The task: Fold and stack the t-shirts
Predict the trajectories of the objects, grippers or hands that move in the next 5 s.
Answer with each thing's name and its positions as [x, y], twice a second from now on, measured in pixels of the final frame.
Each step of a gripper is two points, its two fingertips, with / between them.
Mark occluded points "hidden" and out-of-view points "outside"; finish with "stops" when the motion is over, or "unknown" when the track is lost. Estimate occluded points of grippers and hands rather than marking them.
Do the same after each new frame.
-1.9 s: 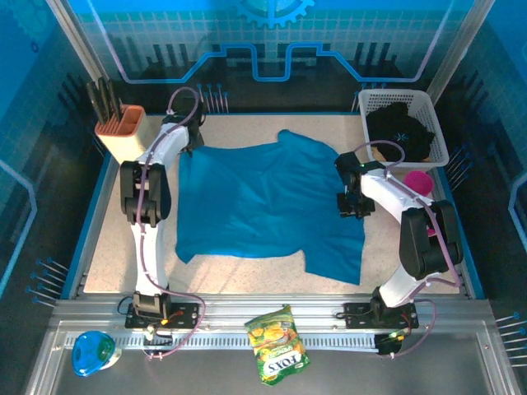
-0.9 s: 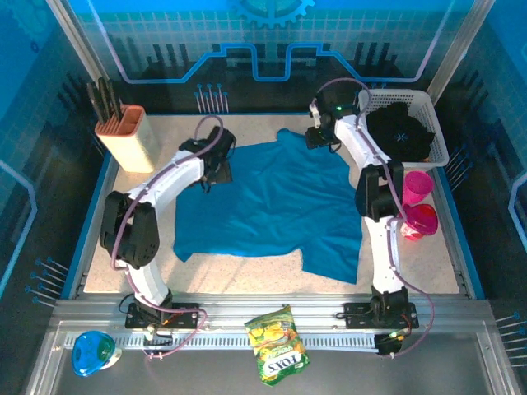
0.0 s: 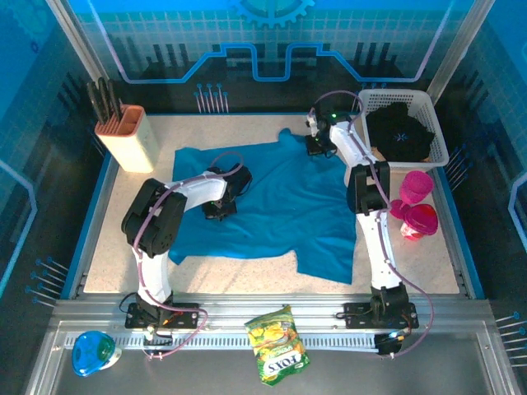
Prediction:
teal t-shirt: [267, 204] [265, 211] [265, 212] [265, 214] [265, 215] [265, 214] [265, 214] [265, 212] [267, 208] stops
robot's right gripper: [312, 153]/[313, 153] [303, 170]/[303, 170] [287, 191]/[300, 190] [324, 176]/[331, 177] [324, 192]/[331, 193] [302, 172]/[315, 173] [298, 172]/[304, 174] [309, 151]/[309, 151] [329, 123]/[329, 122] [331, 122]/[342, 122] [301, 116]/[309, 117]

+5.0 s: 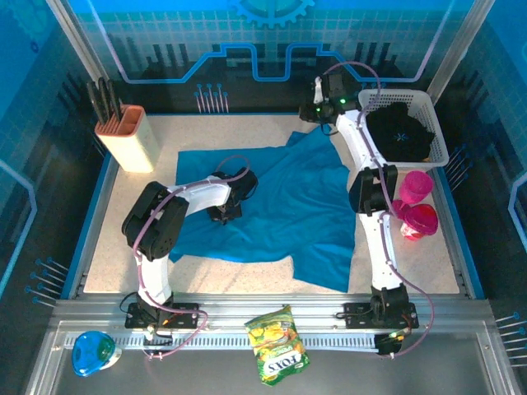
robot's left gripper: [217, 216]/[222, 216] [220, 217]/[226, 216] [221, 218]/[227, 218] [221, 219]/[226, 219] [221, 219]/[227, 219] [221, 219]/[227, 219] [222, 219]/[228, 219] [223, 218]/[229, 218] [213, 206]/[232, 206] [193, 186]/[209, 183] [198, 176]/[209, 174]
robot's right gripper: [302, 115]/[309, 116] [302, 155]/[306, 156] [323, 176]/[328, 178] [327, 186]/[333, 189] [308, 145]/[309, 146] [309, 154]/[310, 155] [296, 147]/[297, 147] [272, 138]/[273, 138] [297, 119]/[302, 122] [337, 191]/[338, 191] [342, 173]/[342, 173]

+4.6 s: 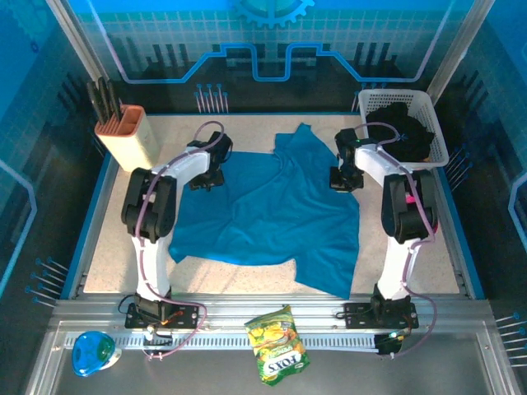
teal t-shirt: [271, 209] [273, 203] [274, 196] stops
robot's left gripper: [195, 186]/[210, 183] [197, 173]/[207, 171] [195, 168]/[205, 165] [186, 146]/[210, 138] [170, 234]/[190, 225] [175, 252]/[184, 244] [179, 250]/[186, 244] [184, 242]/[184, 242] [178, 234]/[179, 233] [169, 244]/[181, 236] [185, 231]/[195, 224]
robot's right gripper: [340, 190]/[340, 190] [344, 169]/[345, 169] [353, 166]/[353, 166] [341, 166]/[347, 166] [343, 217]/[349, 217] [337, 226]/[344, 226] [335, 224]/[342, 225] [336, 231]/[342, 231] [338, 234]/[344, 234] [342, 234]/[348, 235] [337, 217]/[344, 217]

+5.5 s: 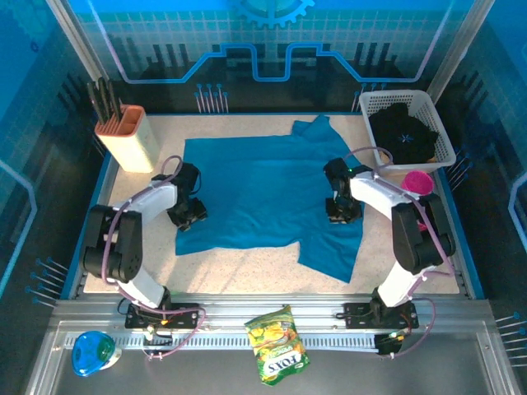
teal t-shirt: [274, 194] [274, 194] [274, 184] [275, 179] [275, 181] [275, 181] [279, 196] [282, 207] stops
robot's left gripper: [189, 226]/[200, 220] [186, 242]/[199, 235] [184, 223]/[198, 218] [180, 215]/[196, 209] [193, 172]/[208, 167] [197, 179]/[212, 175] [199, 192]/[214, 189] [201, 187]/[219, 183] [183, 165]/[194, 163] [186, 160]/[197, 160] [190, 157]/[201, 157]
robot's right gripper: [336, 221]/[342, 221] [339, 239]/[346, 239] [337, 217]/[344, 218] [338, 207]/[345, 209] [325, 158]/[333, 159] [334, 167]/[338, 168] [344, 192]/[348, 193] [348, 196]/[352, 197] [348, 187]/[354, 188] [350, 190]/[356, 191] [350, 192]/[356, 194]

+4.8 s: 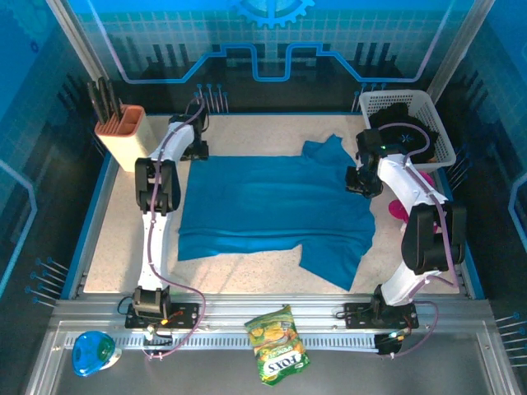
robot's left gripper: [188, 160]/[199, 160] [197, 158]/[198, 158] [198, 160]/[198, 160] [210, 152]/[210, 152] [210, 160]/[210, 160] [209, 158]/[209, 158] [209, 167]/[209, 167] stops
robot's right gripper: [350, 190]/[356, 192] [350, 193]/[356, 195] [339, 162]/[351, 164] [336, 161]/[345, 161] [343, 165]/[344, 165] [341, 172]/[341, 172] [322, 206]/[332, 207] [359, 182]/[361, 183] [358, 213]/[359, 213] [356, 186]/[367, 189] [352, 193]/[364, 196]

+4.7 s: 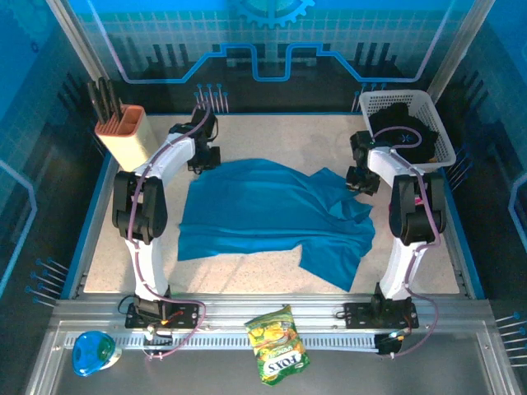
teal t-shirt: [279, 216] [279, 215] [279, 215] [279, 204] [281, 179] [290, 226] [275, 237] [269, 218] [267, 195] [266, 184] [266, 190]
robot's left gripper: [208, 167]/[209, 167] [209, 167]/[209, 167] [209, 167]/[209, 167] [194, 135]/[194, 135] [137, 133]/[137, 133] [47, 195]/[47, 195] [105, 151]/[106, 151] [165, 136]/[167, 136] [183, 137]/[183, 137] [183, 140]/[183, 140] [183, 148]/[183, 148]
robot's right gripper: [355, 190]/[364, 193] [353, 190]/[362, 193] [354, 186]/[355, 187] [359, 141]/[360, 141] [406, 118]/[407, 118] outside [429, 92]/[430, 92] [342, 104]/[343, 104] [332, 102]/[333, 102] [337, 111]/[338, 110] [340, 140]/[341, 140]

